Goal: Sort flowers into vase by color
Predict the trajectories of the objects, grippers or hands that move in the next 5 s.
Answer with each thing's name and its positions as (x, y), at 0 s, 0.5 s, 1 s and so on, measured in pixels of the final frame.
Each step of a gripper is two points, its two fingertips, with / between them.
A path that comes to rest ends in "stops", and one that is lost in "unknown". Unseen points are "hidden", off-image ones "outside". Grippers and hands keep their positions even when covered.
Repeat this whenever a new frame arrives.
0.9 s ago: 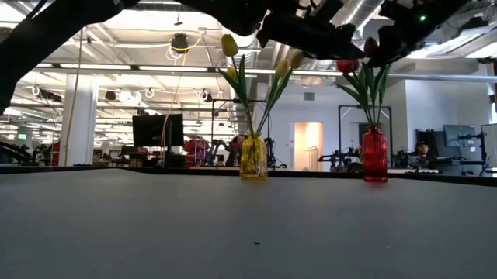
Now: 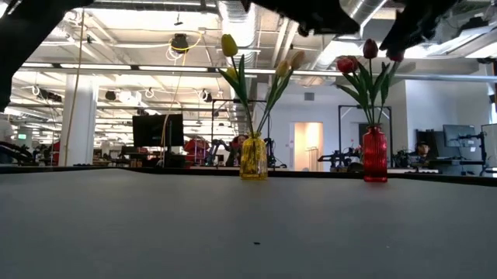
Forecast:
robot's left gripper: (355, 30)/(358, 28) outside outside outside outside (169, 12)/(168, 9) (162, 33)/(162, 31) (152, 48)/(152, 46) (149, 58)/(149, 57) (149, 70)/(150, 68) (144, 105)/(144, 103)
robot's right gripper: (379, 53)/(386, 58) (389, 1)/(383, 26) outside outside/(360, 11) (378, 30)/(377, 32) (389, 56)/(389, 56) (385, 47)/(385, 48) (379, 65)/(379, 66) (378, 82)/(378, 82) (381, 103)/(381, 104) (383, 117)/(383, 118)

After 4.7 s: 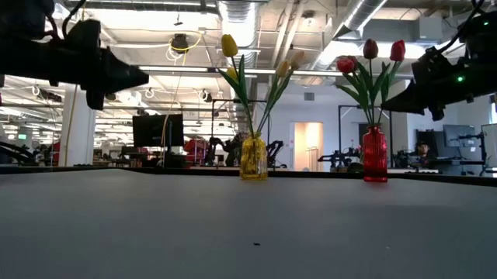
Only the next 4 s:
robot's left gripper: (149, 79)/(149, 77) (137, 122)/(138, 121) stops
robot's right gripper: (381, 107)/(381, 107) (383, 119)/(384, 120) (384, 123)/(385, 123) stops

